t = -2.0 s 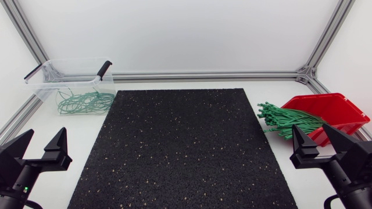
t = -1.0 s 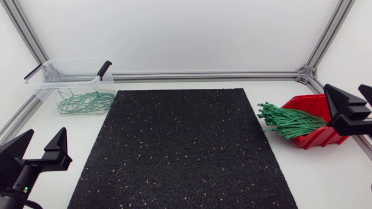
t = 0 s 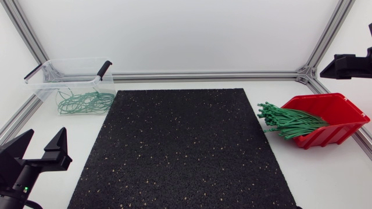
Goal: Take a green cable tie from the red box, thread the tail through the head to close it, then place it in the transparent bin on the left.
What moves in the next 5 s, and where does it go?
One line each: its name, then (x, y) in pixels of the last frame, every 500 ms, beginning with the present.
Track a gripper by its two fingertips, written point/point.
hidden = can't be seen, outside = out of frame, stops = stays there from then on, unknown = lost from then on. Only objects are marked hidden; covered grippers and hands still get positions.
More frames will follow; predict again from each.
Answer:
robot's right gripper: (317, 75)/(346, 75) (311, 95)/(326, 82) (316, 133)/(312, 109) (301, 148)/(294, 125) (295, 144)/(291, 130) (292, 141)/(290, 132) (290, 139)/(290, 136) (290, 136)/(290, 136) (292, 141)/(290, 133) (291, 141)/(289, 131) (289, 138)/(289, 137)

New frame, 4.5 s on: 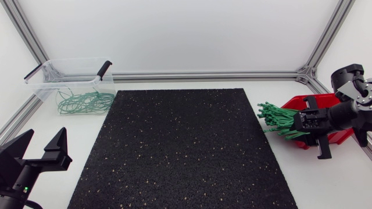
green cable tie: (306, 128) (306, 129) (307, 128) (311, 120) (309, 121) (307, 114) (317, 94) (271, 121) (243, 138) (219, 152) (220, 148)
robot's left gripper: (34, 130)/(69, 128) (34, 130)/(69, 128) (34, 130)/(69, 128) (34, 130)/(69, 128) (34, 130)/(69, 129) (34, 130)/(69, 129) (36, 130)/(70, 129) (29, 125)/(63, 123) (36, 108)/(69, 109) (73, 107)/(95, 111) (101, 114)/(118, 121)
robot's right gripper: (291, 141)/(289, 131) (289, 138)/(289, 137) (291, 133)/(291, 133) (298, 115)/(298, 115) (294, 118)/(294, 118) (291, 102)/(291, 102) (301, 65)/(301, 65) (250, 83)/(250, 83) (210, 109)/(210, 109) (196, 109)/(196, 109) (201, 97)/(201, 97)

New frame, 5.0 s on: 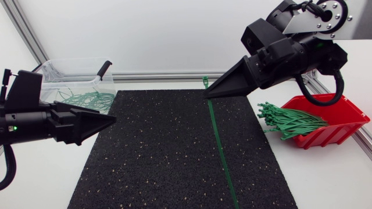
green cable tie: (220, 148) (211, 143) (201, 149) (193, 138) (190, 131) (190, 126) (186, 126) (182, 126) (178, 127) (175, 128) (168, 125)
robot's left gripper: (101, 114)/(118, 121) (128, 117)/(143, 133) (148, 114)/(170, 134) (151, 102)/(177, 120) (154, 91)/(184, 108) (160, 90)/(191, 108) (165, 91)/(196, 109) (170, 91)/(197, 105) (175, 88)/(191, 96) (183, 91)/(188, 93) (185, 91)/(186, 92)
robot's right gripper: (201, 97)/(201, 97) (194, 99)/(194, 99) (186, 99)/(186, 99) (179, 90)/(179, 90) (186, 80)/(186, 80) (191, 73)/(191, 73) (188, 74)/(188, 74) (187, 75)/(187, 75) stops

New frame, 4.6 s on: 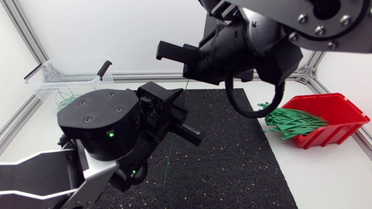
green cable tie: (174, 128) (167, 124) (159, 120) (151, 120) (146, 129) (144, 127) (147, 127) (149, 127) (150, 128) (152, 128) (158, 129)
robot's left gripper: (184, 91)/(187, 93) (185, 91)/(185, 91) (178, 86)/(178, 86) (171, 87)/(171, 87) (167, 96)/(167, 96) (168, 93)/(168, 93) (174, 89)/(174, 89) (178, 92)/(178, 92) (183, 95)/(183, 95) stops
robot's right gripper: (186, 76)/(186, 76) (184, 75)/(184, 75) (182, 65)/(185, 65) (183, 65)/(187, 66) (180, 60)/(196, 67) (188, 73)/(198, 74) (186, 84)/(191, 80) (187, 79)/(188, 75) (188, 74)/(188, 71) stops

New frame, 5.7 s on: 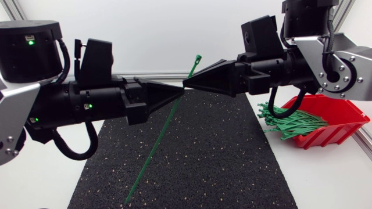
green cable tie: (164, 130) (170, 137) (176, 143) (177, 149) (175, 152) (171, 150) (171, 150) (171, 150) (171, 150) (165, 138) (149, 128)
robot's left gripper: (184, 93)/(184, 93) (180, 90)/(183, 92) (163, 80)/(171, 85) (173, 94)/(177, 105) (177, 96)/(181, 109) (177, 97)/(179, 108) (178, 98)/(180, 104) (179, 99)/(180, 103) (181, 102)/(181, 103) (173, 91)/(173, 91) (151, 72)/(151, 72)
robot's right gripper: (180, 84)/(180, 83) (180, 82)/(180, 82) (181, 113)/(181, 113) (180, 120)/(180, 120) (176, 117)/(176, 117) (172, 116)/(172, 116) (171, 117)/(171, 117) (171, 117)/(171, 117) (171, 117)/(171, 117) (175, 121)/(178, 110) (190, 128)/(196, 112)

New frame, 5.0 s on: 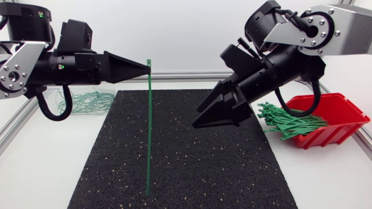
green cable tie: (149, 128) (142, 123) (142, 123) (141, 123) (142, 126) (145, 129) (145, 128) (143, 123) (141, 119) stops
robot's left gripper: (151, 72)/(151, 72) (141, 69)/(141, 69) (141, 70)/(141, 70) (140, 69)/(140, 69) (141, 71)/(141, 71) (146, 76)/(146, 76) (149, 73)/(149, 73) (144, 61)/(144, 61) (138, 61)/(138, 61) stops
robot's right gripper: (190, 128)/(196, 112) (191, 139)/(192, 119) (184, 150)/(186, 119) (186, 146)/(184, 111) (181, 148)/(171, 114) (175, 155)/(156, 128) (156, 155)/(134, 129) (152, 162)/(133, 139) (142, 170)/(128, 156) (143, 164)/(136, 157) (140, 158)/(133, 151)

